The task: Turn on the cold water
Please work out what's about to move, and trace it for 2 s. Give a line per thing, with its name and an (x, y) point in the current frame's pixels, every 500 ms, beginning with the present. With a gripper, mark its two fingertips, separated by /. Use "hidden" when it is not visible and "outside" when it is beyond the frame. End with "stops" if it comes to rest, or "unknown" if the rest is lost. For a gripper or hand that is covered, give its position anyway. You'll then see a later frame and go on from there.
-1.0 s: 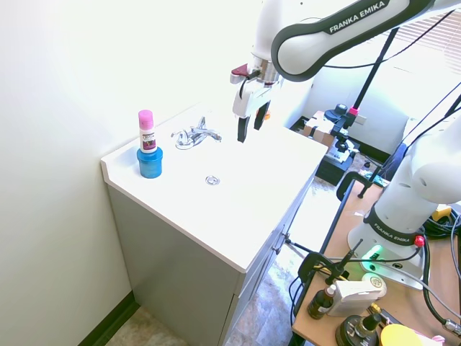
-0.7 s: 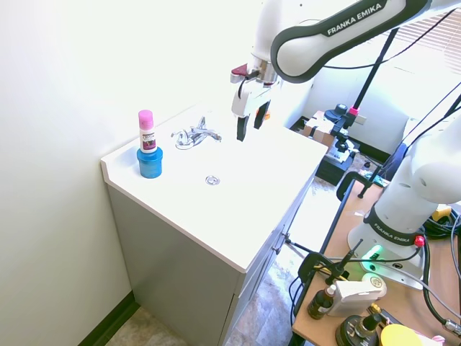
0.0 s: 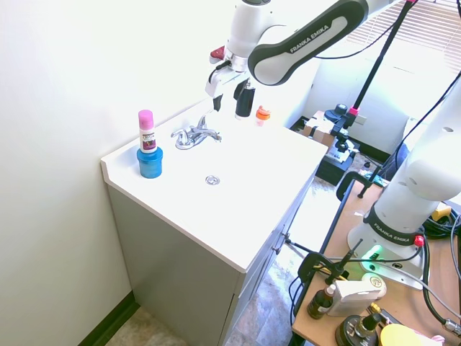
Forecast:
robot gripper: (217, 111)/(236, 99) (212, 107)/(229, 94) (209, 106)/(225, 93) (212, 113)/(228, 99) (214, 117)/(230, 103)

